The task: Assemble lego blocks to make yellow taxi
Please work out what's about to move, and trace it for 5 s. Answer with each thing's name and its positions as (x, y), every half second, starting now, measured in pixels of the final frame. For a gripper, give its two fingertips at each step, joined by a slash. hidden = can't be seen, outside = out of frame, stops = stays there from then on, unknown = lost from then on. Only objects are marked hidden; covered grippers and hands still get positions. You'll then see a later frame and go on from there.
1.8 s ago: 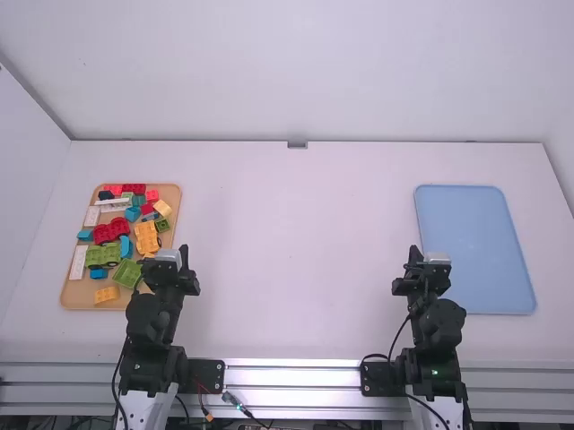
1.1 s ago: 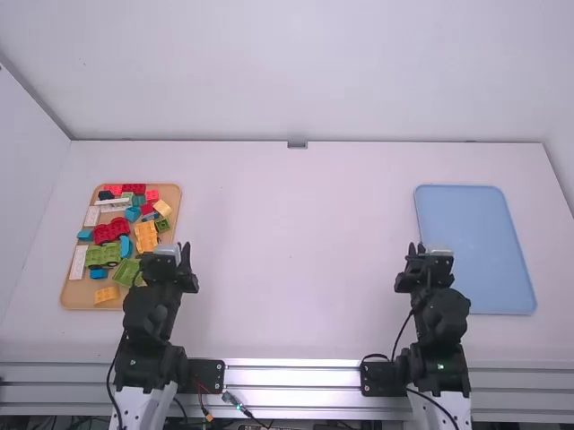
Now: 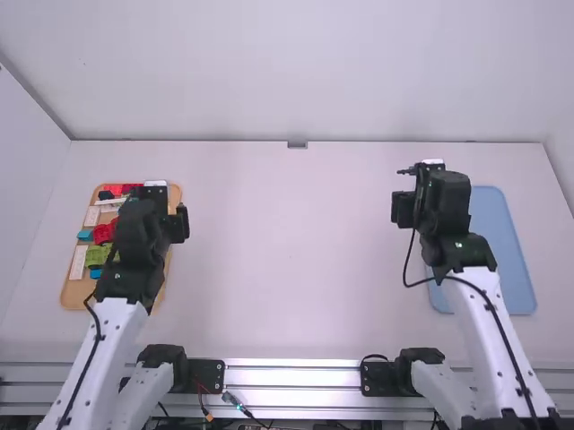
yellow wheeled car base: hidden hidden (147, 238) (147, 238) (147, 238) (147, 238) (147, 238) (147, 238) (145, 238) (175, 231) (249, 229)
robot's left gripper: (146, 207)/(179, 206) (108, 216)/(148, 208) (124, 247)/(159, 237) (127, 245)/(160, 235) (127, 245)/(159, 236) (129, 245)/(158, 235) (136, 248)/(161, 239) (138, 251)/(161, 243) (139, 246)/(157, 240) (134, 235)/(153, 229) (241, 225)/(251, 241)
robot's right gripper: (397, 193)/(430, 191) (382, 177)/(422, 171) (377, 171)/(418, 163) (370, 169)/(411, 160) (355, 166)/(394, 155) (356, 165)/(396, 154) (355, 163)/(396, 153) (352, 163)/(392, 151) (352, 165)/(392, 153) (352, 167)/(392, 154) (355, 170)/(394, 157)

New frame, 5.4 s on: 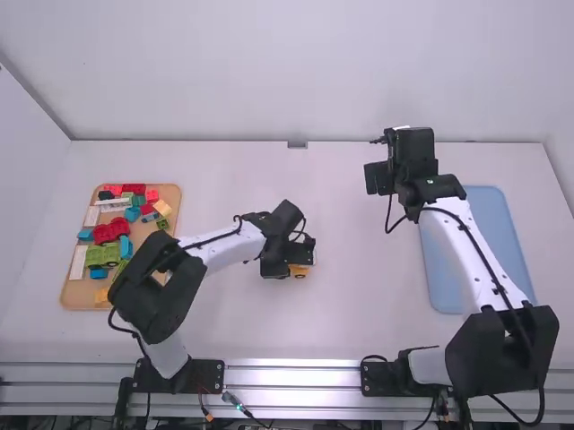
yellow wheeled car base: (292, 266) (299, 270) (299, 259) (292, 257) (286, 256) stops
robot's left gripper: (281, 255)/(281, 273) (290, 259)/(290, 278) (291, 249)/(291, 267) (282, 241)/(283, 261) (280, 237)/(281, 270) (267, 206)/(275, 240) (149, 180)/(185, 185) (143, 194)/(176, 181) (157, 203)/(175, 188) (154, 203)/(170, 190) (153, 208)/(167, 197)

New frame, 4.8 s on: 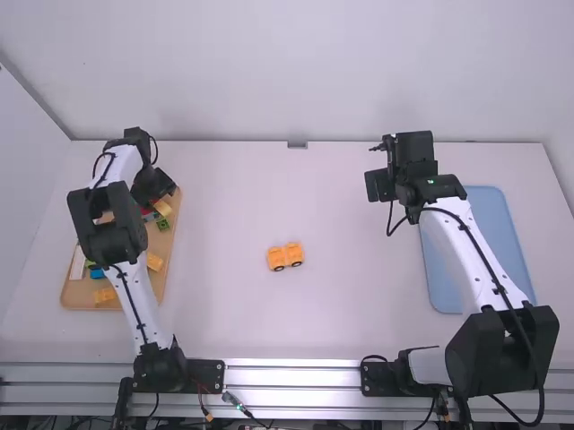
light yellow brick: (162, 208) (165, 207) (166, 208) (164, 200) (200, 216) (232, 247) (243, 261) stops
robot's left gripper: (153, 208)/(168, 196) (155, 211)/(167, 201) (161, 210)/(166, 206) (158, 198)/(162, 196) (208, 195)/(213, 196) (235, 255)/(236, 260) (247, 255)/(246, 260) (250, 242)/(248, 274) (240, 233)/(240, 265) (248, 236)/(248, 269) (249, 240)/(249, 274)
robot's right gripper: (373, 181)/(414, 172) (373, 182)/(414, 173) (373, 182)/(414, 173) (373, 183)/(414, 174) (372, 181)/(412, 172) (371, 182)/(411, 173) (368, 183)/(407, 174) (368, 184)/(407, 175) (347, 191)/(378, 168) (321, 254)/(328, 218) (302, 268)/(298, 233)

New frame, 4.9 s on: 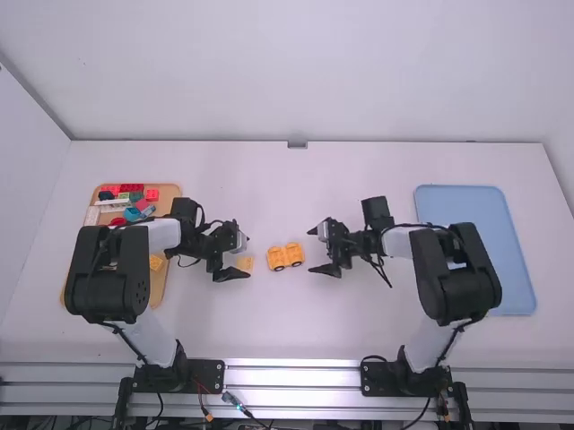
light yellow brick: (244, 263) (244, 263) (244, 263) (244, 263) (244, 263) (244, 263) (244, 263) (243, 262) (244, 262) (245, 263) (248, 252)
robot's left gripper: (249, 240)/(249, 274) (249, 242)/(249, 275) (249, 242)/(249, 275) (249, 242)/(249, 275) (249, 242)/(249, 275) (249, 242)/(249, 275) (253, 248)/(252, 278) (241, 248)/(244, 272) (245, 255)/(245, 273) (246, 258)/(246, 270) (247, 252)/(247, 260)
robot's right gripper: (307, 269)/(306, 234) (294, 268)/(288, 236) (292, 265)/(285, 233) (287, 270)/(281, 243) (288, 263)/(286, 244) (288, 267)/(290, 247) (292, 269)/(295, 250) stops

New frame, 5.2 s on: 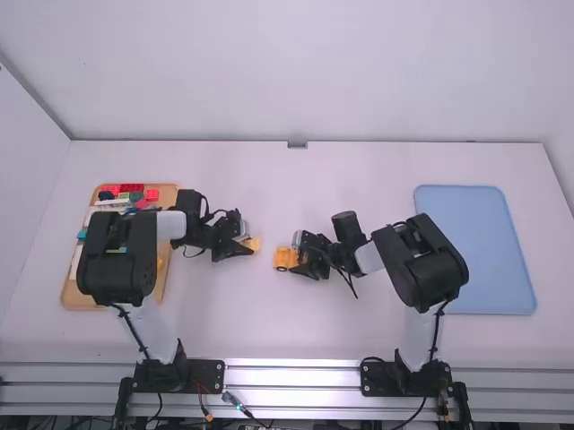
light yellow brick: (250, 245) (265, 250) (281, 255) stops
robot's left gripper: (253, 240)/(254, 248) (277, 244)/(278, 251) (282, 251)/(282, 259) stops

